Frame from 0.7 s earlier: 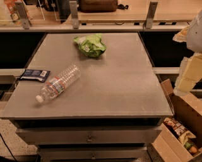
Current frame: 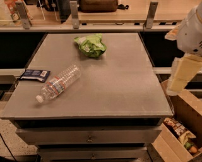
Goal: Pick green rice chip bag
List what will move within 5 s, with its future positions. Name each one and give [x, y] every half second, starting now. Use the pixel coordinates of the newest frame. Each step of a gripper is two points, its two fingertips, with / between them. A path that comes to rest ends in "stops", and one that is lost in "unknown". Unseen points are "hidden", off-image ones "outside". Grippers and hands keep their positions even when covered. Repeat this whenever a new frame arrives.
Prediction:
robot gripper with tan fingers: [171, 93]/[166, 37] [151, 81]/[147, 28] [132, 69]/[128, 20] [127, 65]/[125, 19] [122, 62]/[122, 18] [119, 58]/[119, 18] [114, 56]/[116, 18] [108, 56]/[112, 20] [101, 55]/[107, 22] [98, 57]/[104, 26] [97, 58]/[101, 29]

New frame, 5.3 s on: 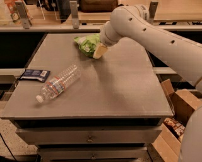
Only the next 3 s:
green rice chip bag: [91, 45] [89, 43] [89, 42] [91, 42] [94, 42] [100, 37] [106, 32]
robot gripper with tan fingers: [96, 57]/[99, 32] [94, 51]/[97, 39] [94, 48]/[96, 42] [96, 47]/[98, 41] [99, 45]/[101, 39] [105, 40]/[107, 34] [111, 36]/[114, 28]

